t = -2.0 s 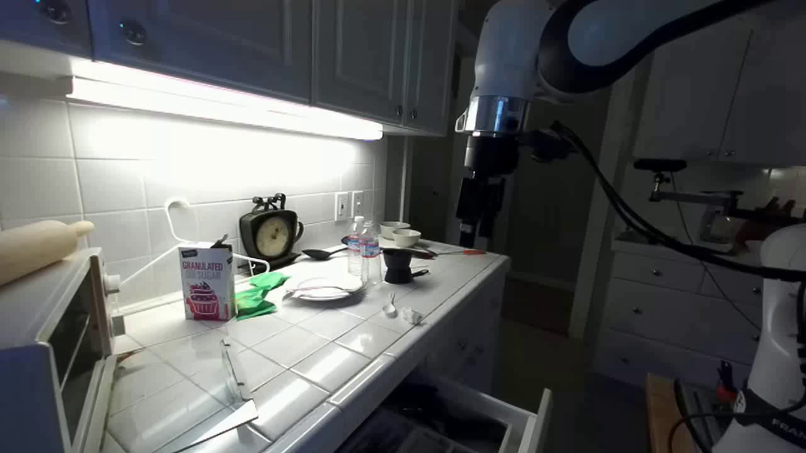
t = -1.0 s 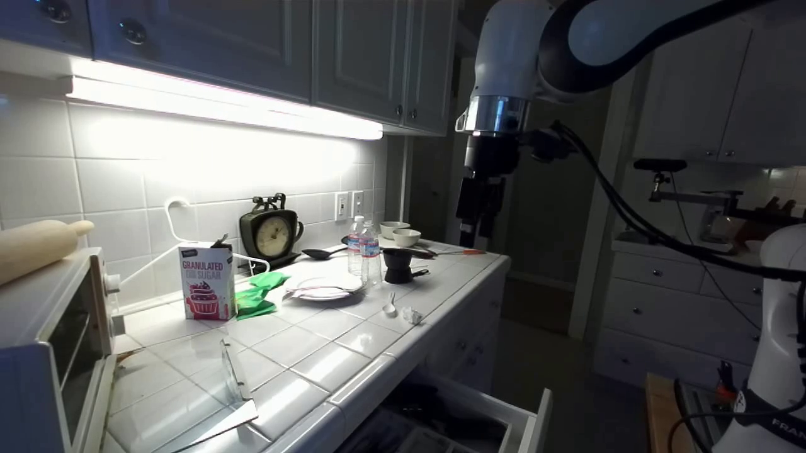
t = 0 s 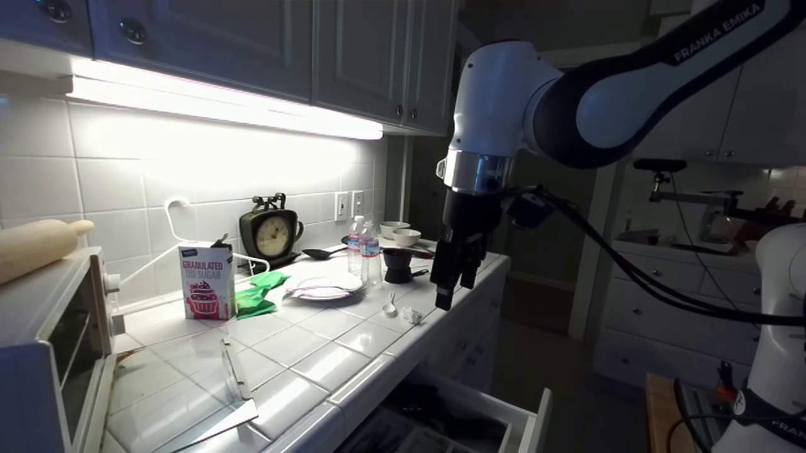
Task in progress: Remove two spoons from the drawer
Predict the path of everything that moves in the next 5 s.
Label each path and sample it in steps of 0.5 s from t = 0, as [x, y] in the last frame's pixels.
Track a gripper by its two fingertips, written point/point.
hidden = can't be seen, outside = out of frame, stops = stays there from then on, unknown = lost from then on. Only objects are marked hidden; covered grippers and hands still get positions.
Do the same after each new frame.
gripper: [465, 285]/[442, 305] [464, 284]/[442, 304] [458, 316]/[432, 340] [432, 346]/[417, 390] [414, 363]/[398, 411] [409, 372]/[390, 419] [411, 373]/[386, 417] [399, 391]/[371, 435] [383, 409]/outside [375, 427]/outside [369, 441]/outside

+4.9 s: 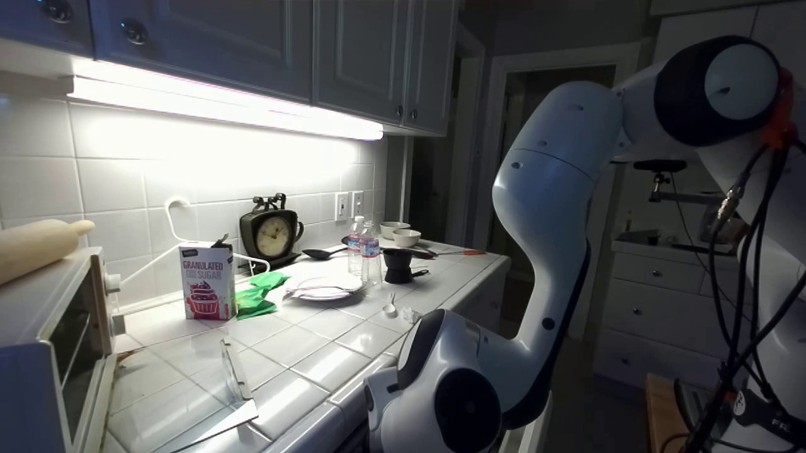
gripper: [370, 438]/outside [374, 433]/outside [377, 424]/outside [377, 424]/outside [375, 426]/outside [376, 427]/outside [366, 452]/outside outside [368, 443]/outside [368, 436]/outside [371, 431]/outside

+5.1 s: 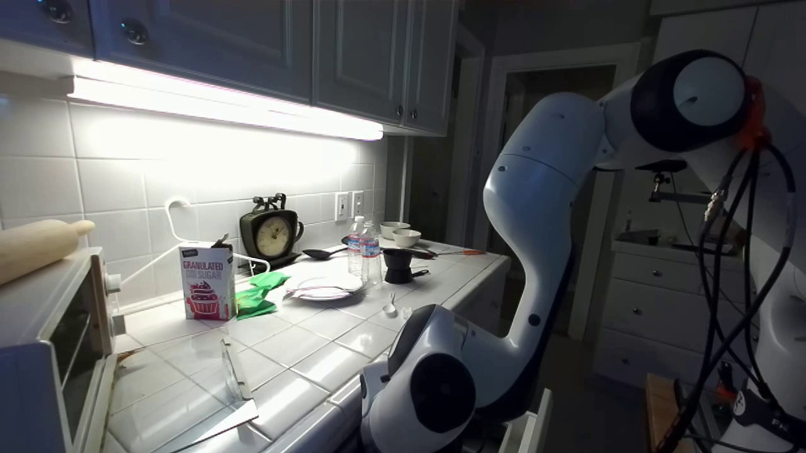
gripper: [371, 433]/outside [370, 438]/outside [376, 430]/outside [378, 426]/outside [388, 424]/outside [386, 433]/outside [379, 447]/outside [377, 444]/[375, 447] [375, 451]/outside outside [378, 452]/outside

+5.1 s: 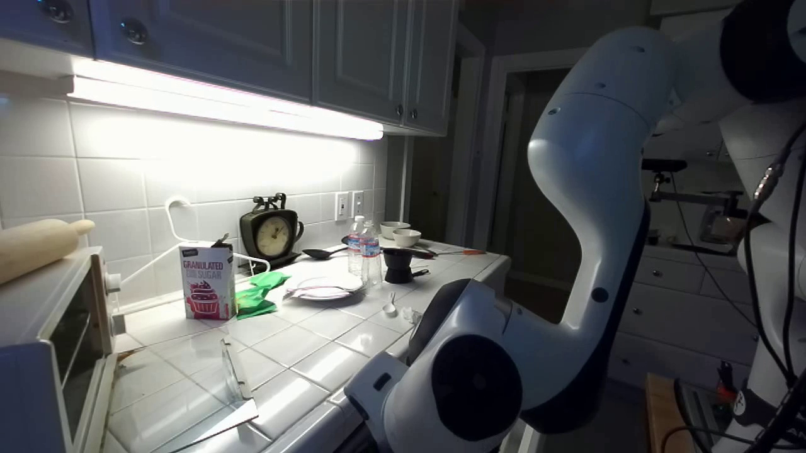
gripper: [379, 450]/outside [383, 428]/[383, 433] [385, 403]/[386, 407] [390, 384]/[390, 388] [388, 363]/[388, 367] [380, 353]/[380, 357] [367, 356]/[367, 360] [360, 357]/[359, 360] [356, 358]/[356, 361] [356, 361]/[355, 365] [356, 359]/[353, 374]

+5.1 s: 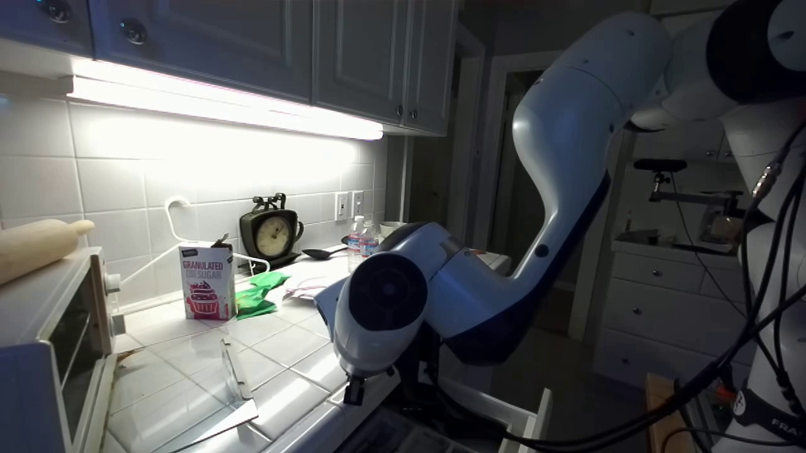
gripper: [355, 360]/[352, 374] [351, 353]/[344, 377] [340, 363]/[335, 374] [358, 373]/[358, 374] [387, 398]/[384, 409] [391, 403]/[384, 432] [386, 423]/[382, 446] [371, 430]/outside [359, 448]/outside outside outside

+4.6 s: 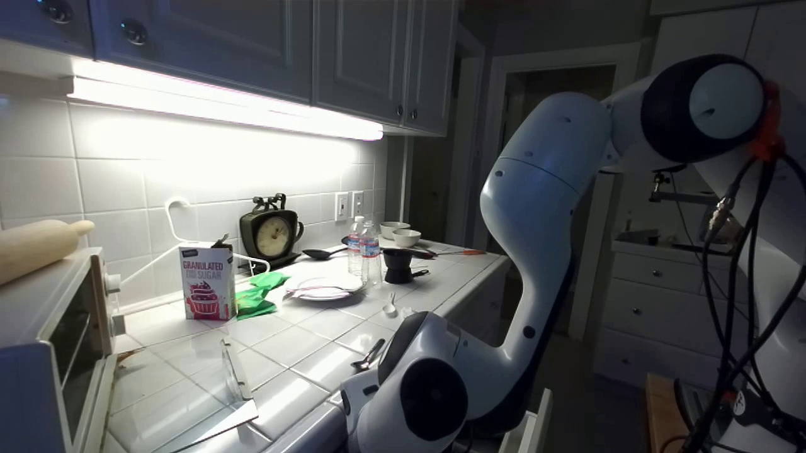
metal spoon: hidden hidden hidden hidden hidden hidden hidden hidden [407, 429] [404, 411] [401, 394]
gripper: outside outside outside outside [351, 452]/outside outside [379, 434]/[379, 439] [389, 417]/[390, 422] [388, 399]/[388, 404] [387, 383]/[387, 388] [385, 366]/[386, 370]

